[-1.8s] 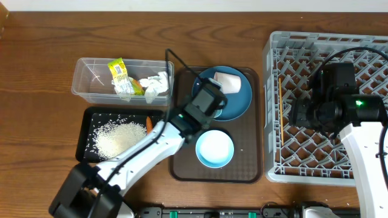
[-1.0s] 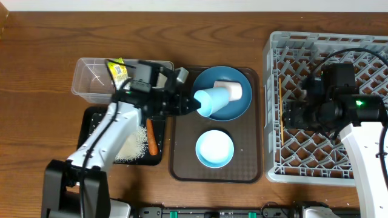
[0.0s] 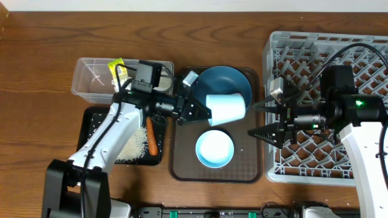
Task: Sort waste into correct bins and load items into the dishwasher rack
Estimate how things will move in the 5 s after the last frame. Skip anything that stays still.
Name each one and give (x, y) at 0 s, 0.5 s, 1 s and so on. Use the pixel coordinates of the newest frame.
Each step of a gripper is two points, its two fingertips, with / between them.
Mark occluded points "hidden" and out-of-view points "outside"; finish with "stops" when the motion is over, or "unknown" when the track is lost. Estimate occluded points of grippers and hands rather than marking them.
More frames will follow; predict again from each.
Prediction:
light blue cup: (226, 109) (233, 117) (238, 124) (238, 124) (238, 124) (242, 117) (248, 107) (284, 96) (307, 92) (312, 83) (316, 78)
robot's left gripper: (213, 116)/(213, 116) (218, 123)/(218, 123) (223, 129)/(223, 129) (223, 128)/(223, 128) (223, 127)/(223, 127) (220, 118)/(222, 117) (208, 103)/(211, 102) (189, 92)/(196, 90) (171, 88)/(192, 83) stops
robot's right gripper: (249, 132)/(252, 108) (249, 132)/(252, 106) (240, 140)/(239, 108) (238, 137)/(236, 111) (238, 135)/(237, 114) (239, 134)/(240, 115) (243, 118)/(251, 104) (279, 97)/(298, 98) (302, 91)/(321, 96) (302, 86)/(321, 90) (307, 77)/(326, 81)

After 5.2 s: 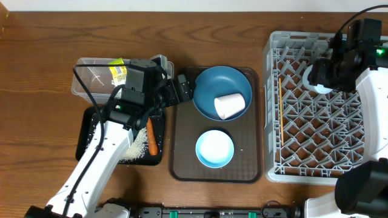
light blue cup: (319, 79) (315, 82) (312, 85) (310, 87) (308, 89) (308, 89) (314, 88) (315, 93) (313, 95) (311, 95) (309, 92)
robot's right gripper: (309, 78)/(329, 82) (309, 77)/(328, 81) (303, 84)/(321, 89) (301, 85)/(320, 90) (299, 88)/(317, 92) (299, 90)/(316, 94) (306, 82)/(325, 87) (306, 91)/(325, 97) (307, 86)/(325, 92) (305, 85)/(322, 91) (304, 82)/(321, 87)

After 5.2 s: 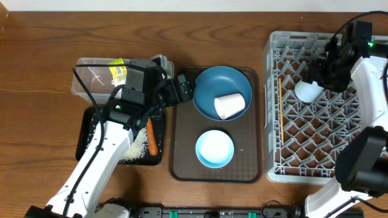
light blue cup: (309, 90) (309, 93) (310, 94) (309, 96) (306, 97) stops
robot's left gripper: (169, 89)/(194, 82) (169, 89)/(194, 82) (169, 89)/(194, 82) (169, 89)/(194, 82) (169, 89)/(194, 82) (169, 89)/(194, 82) (169, 88)/(194, 82) (180, 81)/(202, 77) (208, 99)/(231, 98) (218, 106)/(239, 105) (222, 106)/(238, 105)
robot's right gripper: (304, 79)/(321, 85) (304, 83)/(321, 89) (304, 85)/(321, 91) (303, 85)/(322, 91) (302, 87)/(325, 94) (304, 77)/(333, 84) (298, 77)/(330, 83) stops

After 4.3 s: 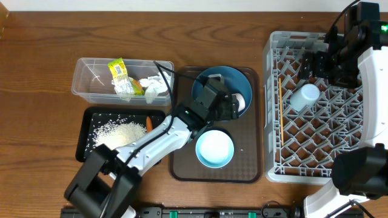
pale pink cup: (230, 105) (227, 102) (223, 98) (221, 95) hidden hidden hidden hidden hidden hidden (186, 128)
robot's left gripper: (217, 104)/(238, 103) (222, 105)/(239, 104) (232, 103)/(233, 103) (222, 105)/(222, 106) (204, 101)/(205, 102) (185, 123)/(186, 124) (194, 135)/(194, 135) (191, 137)/(191, 137) (189, 137)/(192, 139) (186, 134)/(194, 140) (176, 121)/(187, 126)

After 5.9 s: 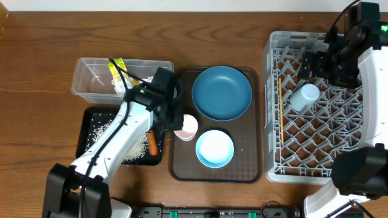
pale pink cup: (186, 128) (186, 128) (189, 127) (194, 110) (221, 98) (221, 88) (213, 84) (215, 86) stops
robot's left gripper: (170, 125)/(180, 124) (173, 128)/(178, 127) (178, 127)/(179, 127) (178, 103)/(179, 103) (205, 97)/(205, 97) (203, 88)/(203, 88) (196, 85)/(196, 85) (199, 87)/(199, 87) (200, 88)/(200, 88) (201, 92)/(201, 92) (204, 95)/(204, 95)
robot's right gripper: (298, 77)/(330, 83) (298, 77)/(330, 83) (298, 77)/(330, 83) (298, 77)/(330, 83) (300, 70)/(333, 76) (274, 81)/(294, 79) (250, 90)/(255, 73) (222, 106)/(220, 84) (221, 103)/(219, 87) stops

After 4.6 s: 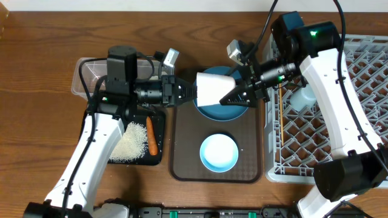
pale pink cup: (216, 90) (216, 88) (234, 82) (280, 85) (332, 101) (330, 119) (321, 126) (316, 124) (312, 120) (308, 116) (307, 116)
robot's left gripper: (202, 93)/(202, 93) (204, 95)/(205, 95) (184, 85)/(189, 84) (182, 88)/(188, 85) (178, 89)/(188, 84) (175, 89)/(188, 83) stops
robot's right gripper: (221, 101)/(219, 86) (221, 99)/(219, 84) (233, 93)/(235, 80) (283, 86)/(299, 85) (324, 98)/(346, 103) (323, 123)/(345, 131) (312, 127)/(332, 134) (308, 124)/(328, 130) (305, 122)/(323, 128) (299, 119)/(317, 124) (299, 120)/(317, 124)

